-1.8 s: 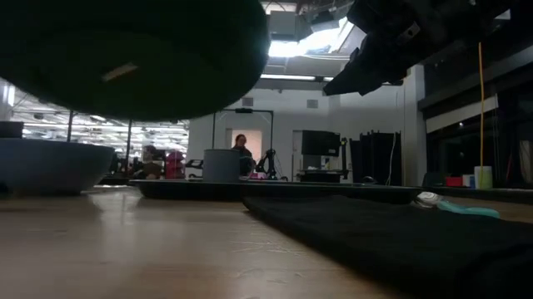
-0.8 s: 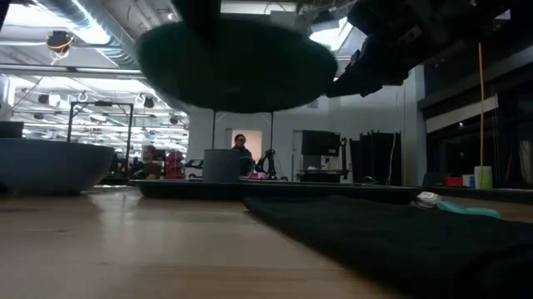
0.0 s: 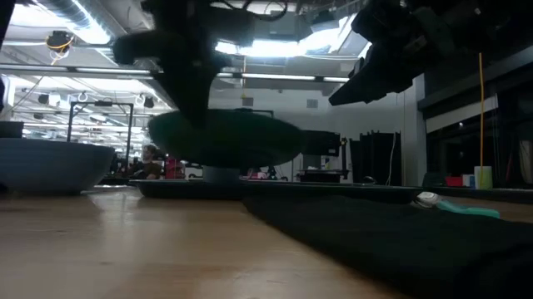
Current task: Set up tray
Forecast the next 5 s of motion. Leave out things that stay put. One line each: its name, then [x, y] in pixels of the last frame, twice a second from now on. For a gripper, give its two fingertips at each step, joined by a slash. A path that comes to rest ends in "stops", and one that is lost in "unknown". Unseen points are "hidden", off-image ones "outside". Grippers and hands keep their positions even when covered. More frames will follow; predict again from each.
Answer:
green plate: [227, 139] [232, 153] [234, 165] [233, 172] [232, 177] stops
robot's left gripper: [202, 127]/[201, 127] [208, 157]/[208, 157] [215, 156]/[215, 156] [212, 157]/[210, 157] [209, 149]/[205, 149] [167, 102]/[166, 99] [111, 102]/[112, 102] [90, 110]/[92, 110] [70, 136]/[73, 136] [61, 150]/[63, 150] [60, 157]/[60, 157]
robot's right gripper: [331, 100]/[330, 101] [328, 103]/[327, 103] [323, 102]/[322, 102] [321, 99]/[320, 100] [321, 99]/[320, 99] [321, 98]/[320, 99] [319, 95]/[318, 96] stops

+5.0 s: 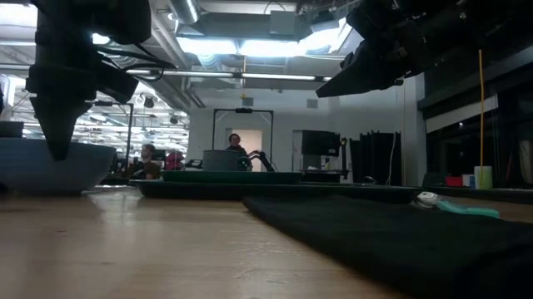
blue bowl: [52, 166] [73, 144] [101, 122] [130, 103] [155, 95] [188, 91] [211, 116] [223, 143] [227, 152] [227, 157] [226, 159]
robot's left gripper: [60, 157]/[60, 157] [81, 138]/[81, 138] [114, 103]/[114, 103] [134, 92]/[134, 92] [156, 83]/[155, 83] [183, 81]/[183, 81] [205, 106]/[205, 106] [218, 129]/[218, 129] [218, 151]/[218, 151] stops

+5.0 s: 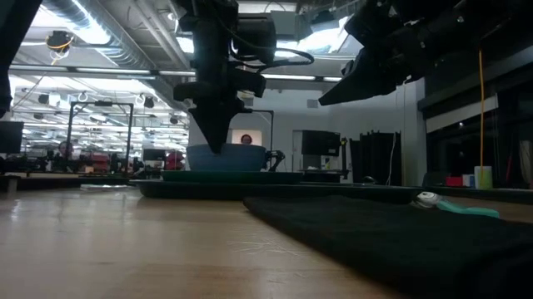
robot's left gripper: [220, 149]/[216, 150] [229, 114]/[225, 114] [217, 57]/[216, 56] [198, 44]/[198, 44] [198, 10]/[198, 10] outside outside outside stops
robot's right gripper: [320, 101]/[319, 102] [321, 103]/[320, 104] [321, 102]/[320, 102] [323, 98]/[322, 98] [325, 91]/[325, 91] [376, 41]/[376, 41] outside outside outside outside outside

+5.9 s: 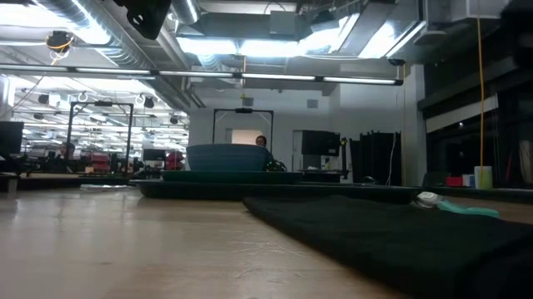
black cloth napkin: [408, 238] [408, 238] [408, 238] [410, 239] [409, 235] [403, 208] [394, 150] [376, 102] [327, 91] [319, 76] [326, 91]
robot's left gripper: outside outside outside outside outside outside outside outside outside [199, 4]/[199, 4] [210, 40]/[210, 40]
robot's right gripper: outside outside/[527, 213] outside/[511, 245] outside outside [523, 182]/[514, 178] [453, 39]/[448, 38] outside outside outside [336, 37]/[335, 36]

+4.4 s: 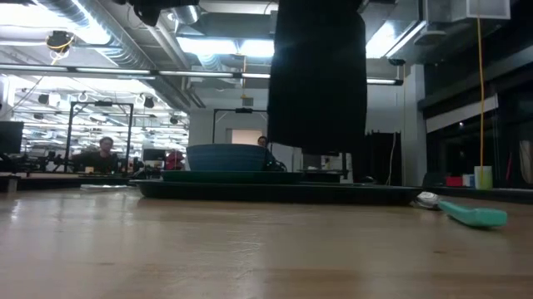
black cloth napkin: [317, 73] [324, 88] [328, 102] [321, 112] [326, 138] [330, 150] [334, 162] [337, 173] [338, 177] [339, 181] [340, 184]
robot's left gripper: outside [208, 31]/[208, 31] [213, 52]/[213, 52] [214, 63]/[214, 63] stops
robot's right gripper: outside [337, 31]/[336, 30] [337, 50]/[336, 50] [332, 64]/[332, 64] [328, 97]/[328, 97] [333, 121]/[332, 121] [337, 154]/[336, 153] [346, 159]/[345, 159] [348, 158]/[347, 158] [358, 180]/[357, 180] [360, 181]/[357, 181]

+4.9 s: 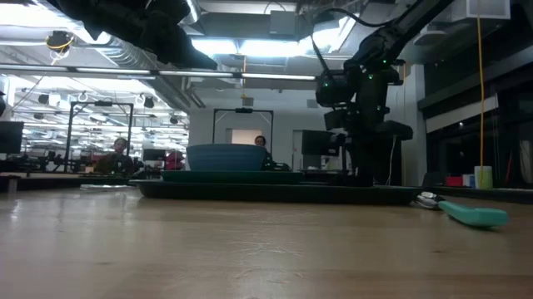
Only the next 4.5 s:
robot's left gripper: [215, 66]/[215, 66] [215, 66]/[215, 66] [215, 66]/[215, 66] [215, 66]/[215, 66] [214, 68]/[214, 68] [210, 67]/[210, 67] [210, 56]/[209, 56] [210, 49]/[209, 49] [208, 54]/[208, 53] [208, 53]/[207, 53]
robot's right gripper: [360, 181]/[358, 181] [362, 179]/[358, 180] [364, 172]/[361, 174] [366, 171]/[362, 174] [347, 134]/[346, 135] [344, 123]/[344, 123] [370, 111]/[370, 111] [443, 98]/[443, 98] outside outside

